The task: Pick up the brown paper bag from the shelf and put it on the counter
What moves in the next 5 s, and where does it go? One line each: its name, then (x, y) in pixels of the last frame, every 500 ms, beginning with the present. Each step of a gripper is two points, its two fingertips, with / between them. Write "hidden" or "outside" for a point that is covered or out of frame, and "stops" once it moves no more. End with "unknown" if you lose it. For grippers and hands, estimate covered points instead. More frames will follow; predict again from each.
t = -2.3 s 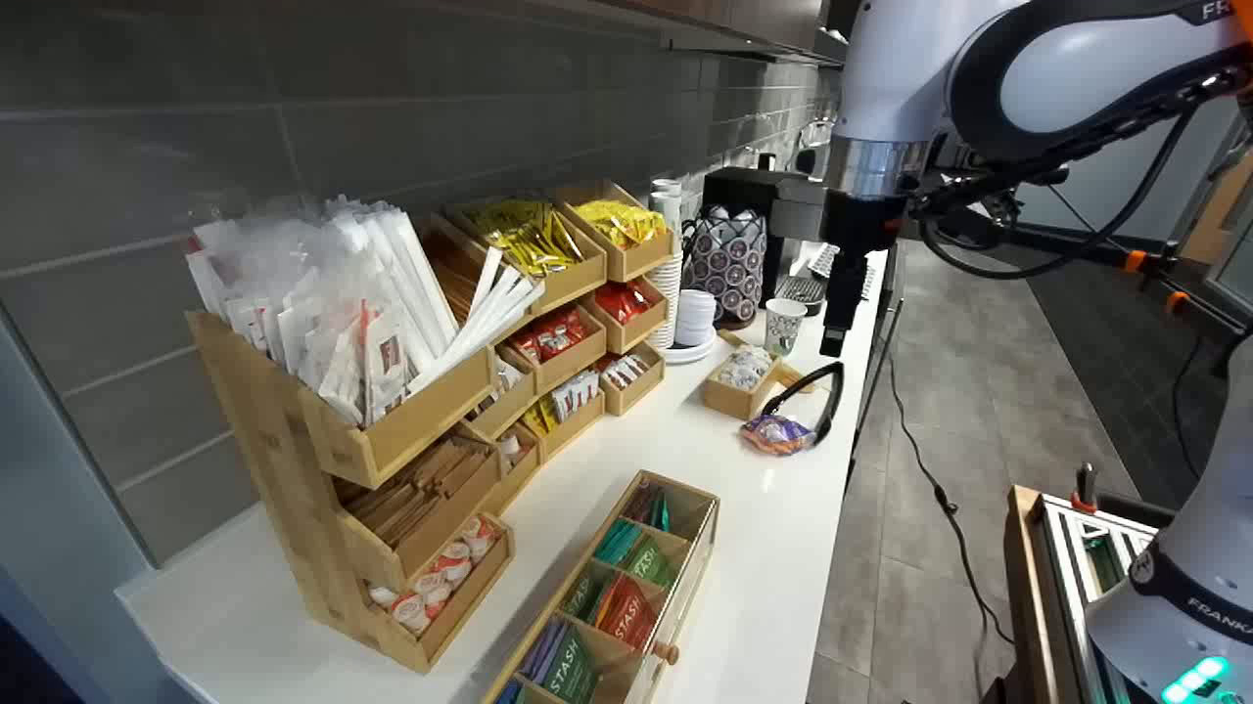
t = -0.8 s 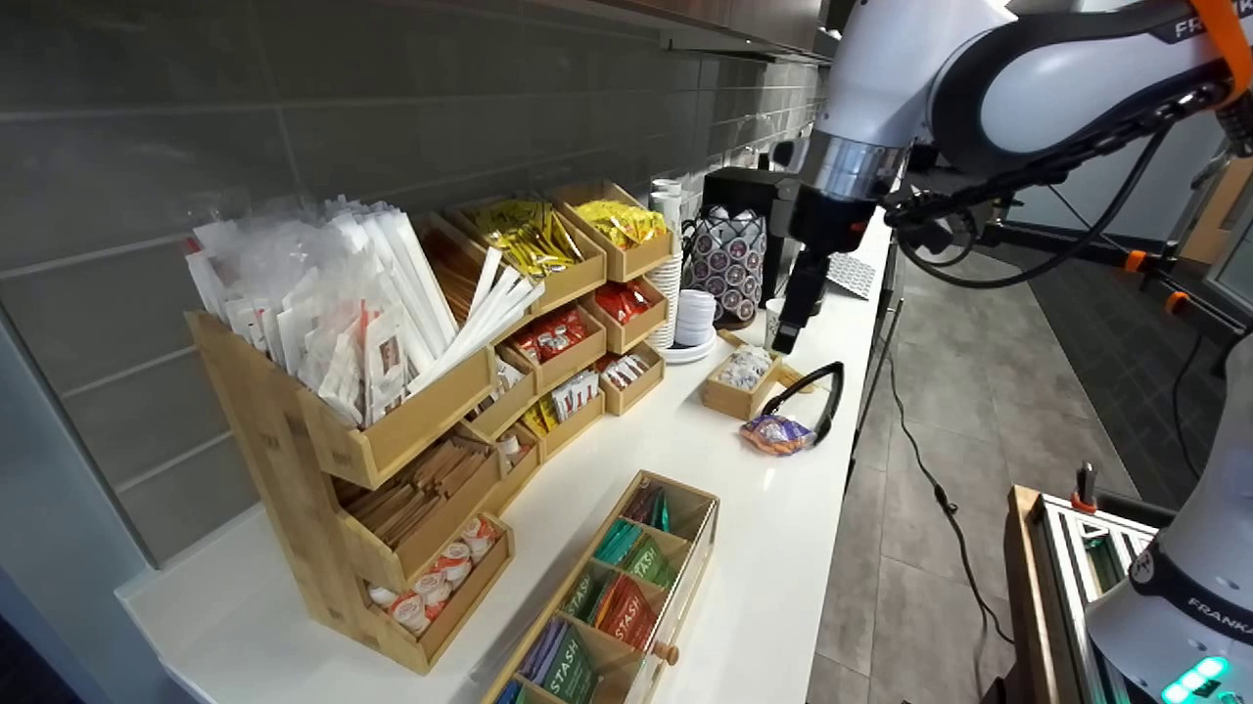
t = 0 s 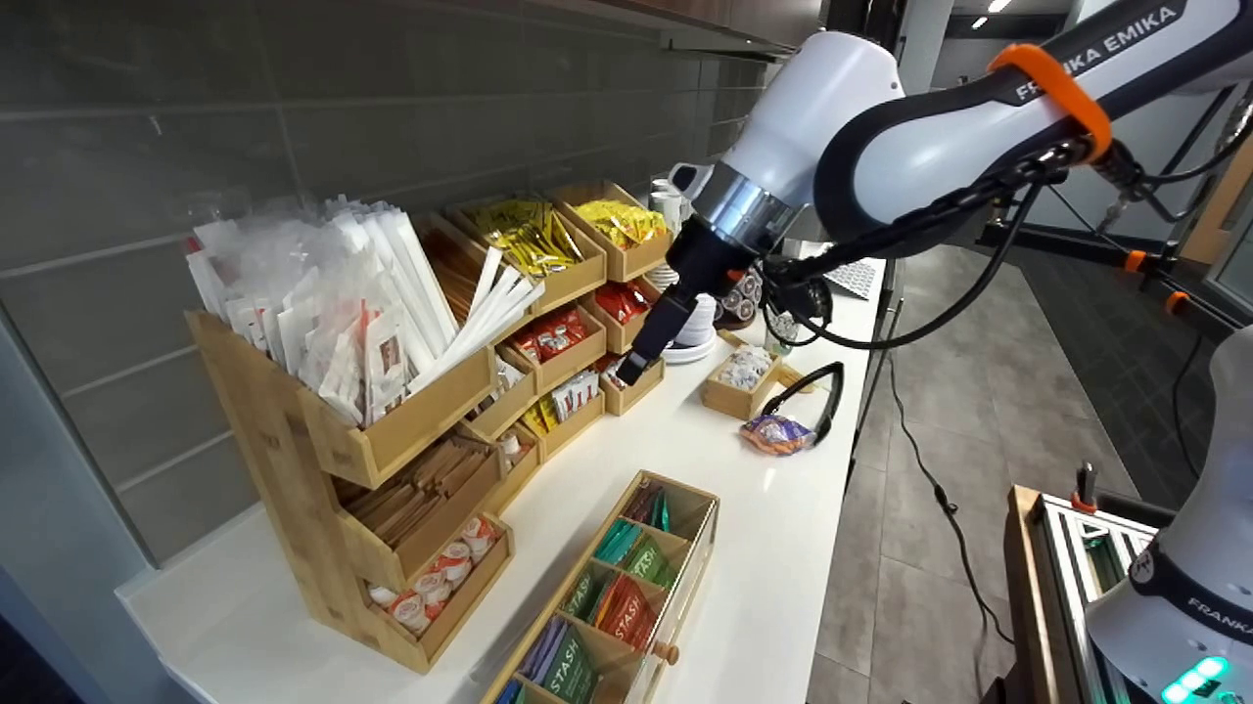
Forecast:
gripper: (644, 351)/(626, 378) (588, 366)/(567, 397) (551, 392)/(531, 430) (547, 410)/(524, 450) (546, 422)/(516, 461) (543, 413)/(501, 444) (532, 420)/(478, 441) (524, 423)/(469, 444) (510, 433)/(454, 455) (498, 444)/(448, 467) (488, 448)/(444, 469)

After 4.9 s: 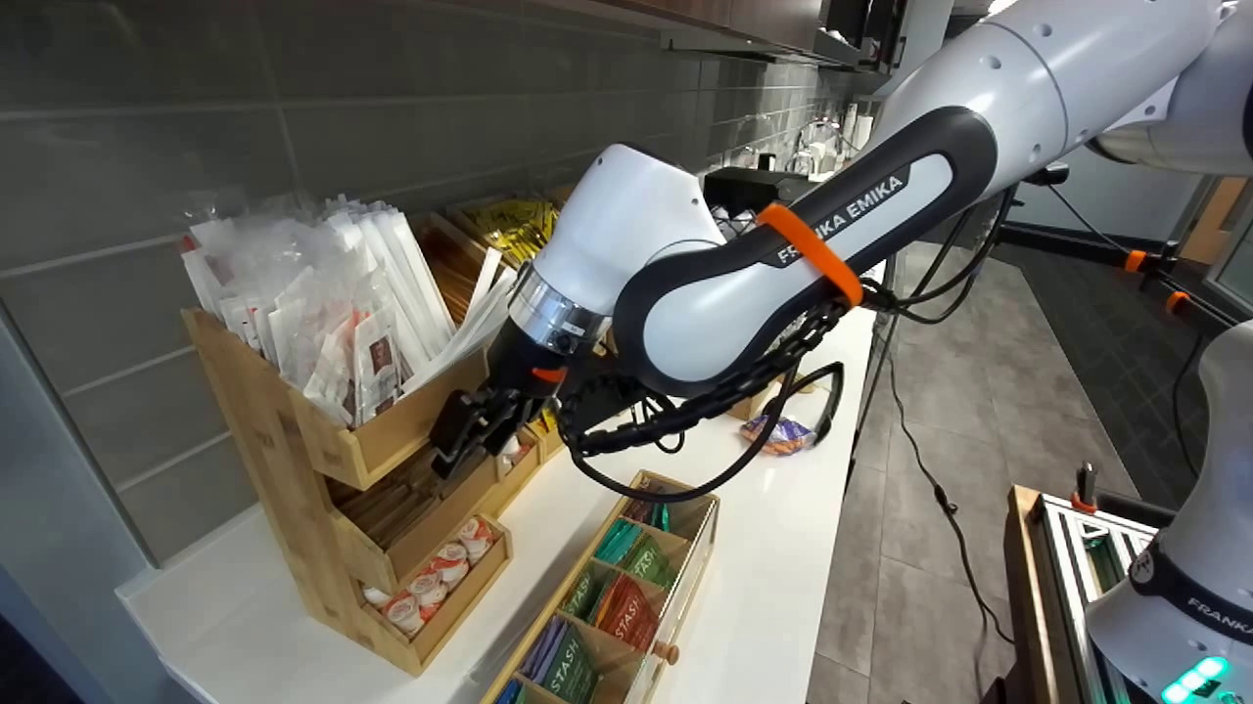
small brown paper packet: (441, 467) (437, 467) (434, 467) (427, 466) (421, 465) stops
gripper: (490, 447)/(444, 468) (480, 453)/(445, 471) (479, 449)/(446, 465) (476, 446)/(440, 459) (468, 445)/(432, 455) (467, 445)/(430, 456) (454, 437)/(417, 453) (453, 434)/(419, 454) (457, 433)/(425, 456) (456, 440)/(426, 465) (447, 446)/(426, 463)

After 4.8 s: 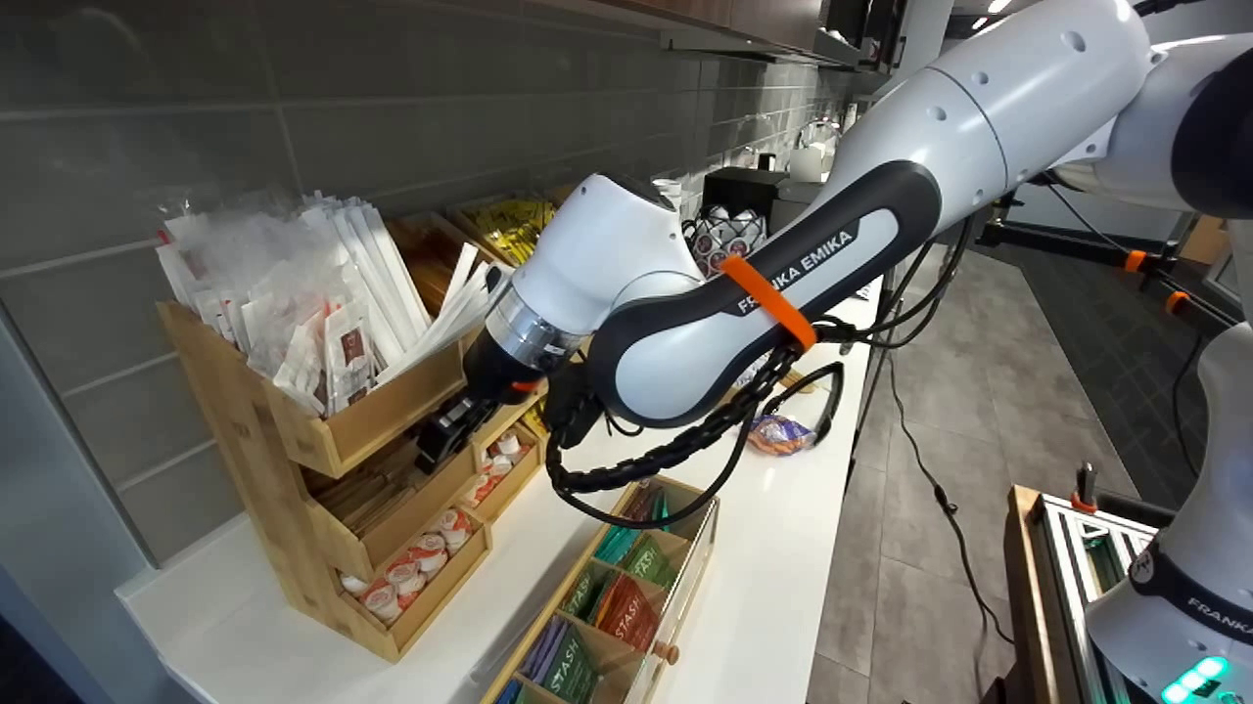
gripper: (449, 445)/(425, 465) (441, 449)/(429, 459) (434, 452)/(433, 453) (430, 449)/(429, 450) (423, 443)/(422, 444) (405, 424)/(404, 425) (407, 427)/(405, 428) (423, 424)/(403, 435) (426, 421)/(401, 435) (421, 433)/(419, 435) (422, 434)/(422, 435)

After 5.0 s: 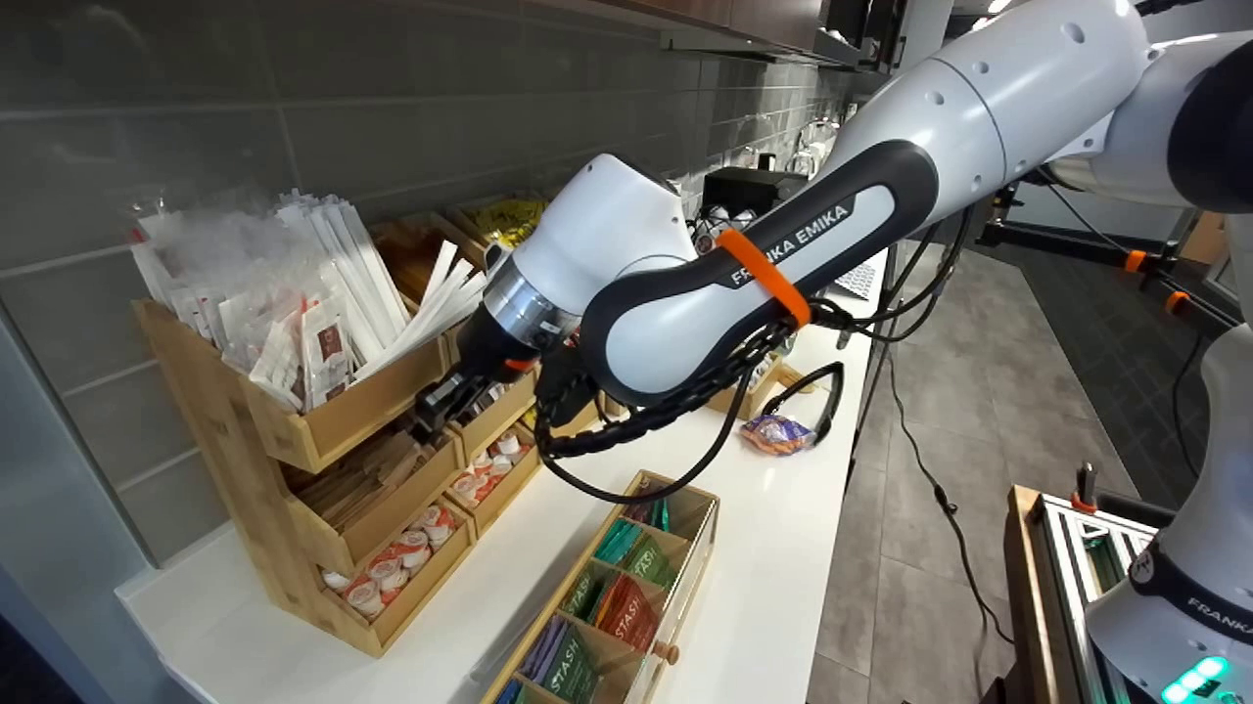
small brown paper packet: (399, 462) (399, 458) (401, 453) (408, 442) (418, 431) (439, 418) (500, 416) (563, 408) (630, 402) (673, 435) (702, 439)
gripper: (422, 434)/(422, 435) (411, 425)/(410, 425) (416, 420)/(415, 421) (425, 410)/(424, 411) (424, 390)/(423, 390) (447, 384)/(446, 384) (496, 401)/(496, 402) (568, 375)/(568, 376) (633, 375)/(633, 376) (675, 409)/(674, 410) (704, 411)/(704, 411)

